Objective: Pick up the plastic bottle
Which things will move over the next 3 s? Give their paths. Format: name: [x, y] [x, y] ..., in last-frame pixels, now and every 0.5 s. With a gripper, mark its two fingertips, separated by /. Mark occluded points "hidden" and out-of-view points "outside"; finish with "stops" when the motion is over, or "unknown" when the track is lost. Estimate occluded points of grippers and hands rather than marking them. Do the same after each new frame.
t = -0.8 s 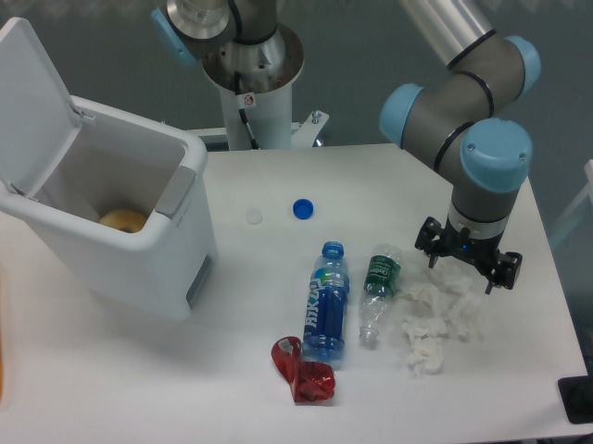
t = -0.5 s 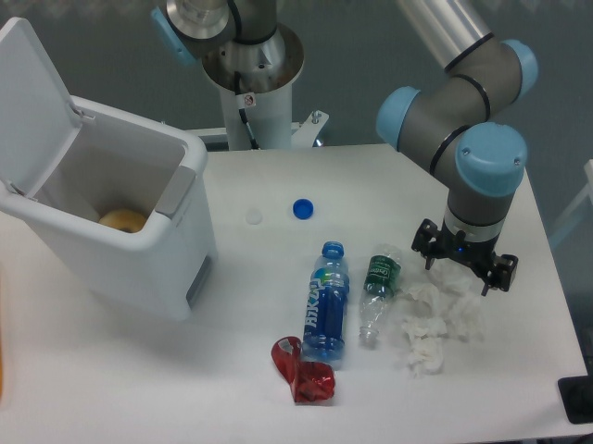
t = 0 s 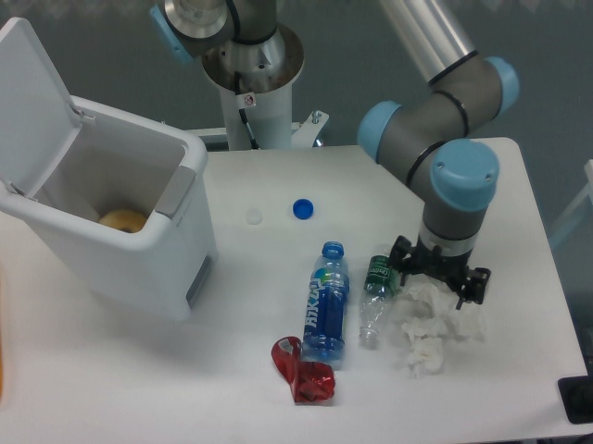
clear plastic bottle with green label: [378, 292] [378, 292] [378, 292] [379, 294] [386, 298] [401, 303] [428, 311]
gripper: [459, 305]/[407, 283] [431, 317]/[379, 301] [415, 324]/[366, 305] [405, 318]/[359, 298] [390, 312]/[368, 302] [394, 311]/[383, 306] [435, 314]/[423, 310]

